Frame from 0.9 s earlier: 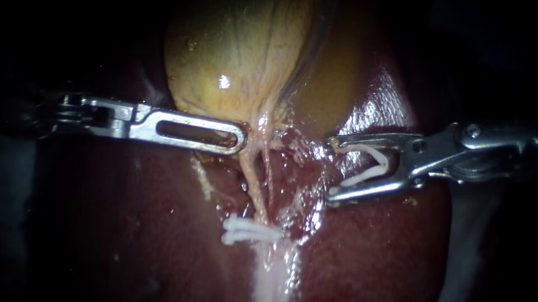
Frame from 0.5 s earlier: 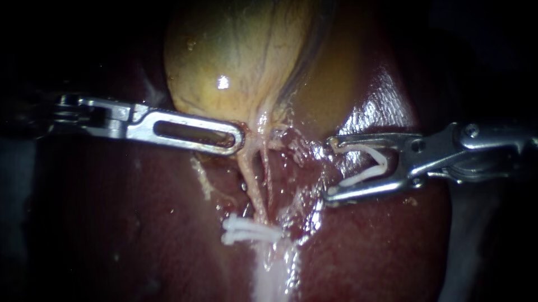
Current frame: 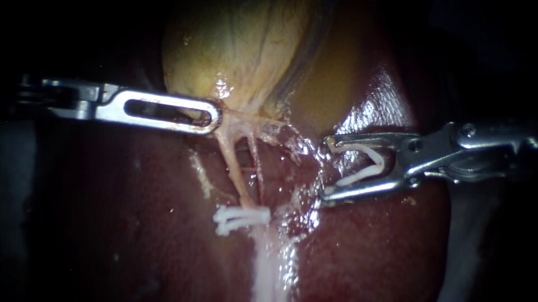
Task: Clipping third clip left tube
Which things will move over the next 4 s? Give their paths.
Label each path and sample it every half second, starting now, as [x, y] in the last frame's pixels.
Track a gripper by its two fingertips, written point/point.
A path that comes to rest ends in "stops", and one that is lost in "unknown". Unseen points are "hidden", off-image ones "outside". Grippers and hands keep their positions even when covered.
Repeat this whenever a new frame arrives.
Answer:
white surgical clip: [360, 164] [351, 165] [299, 173] [261, 183] [233, 190] [223, 189] [221, 181] [218, 173] [217, 168]
right gripper: [325, 141]/[321, 198] [318, 142]/[314, 199] [267, 150]/[260, 206] [235, 162]/[226, 215] [209, 170]/[199, 221] [197, 172]/[188, 215] [192, 169]/[186, 200] [187, 165]/[184, 185] [184, 164]/[182, 175]

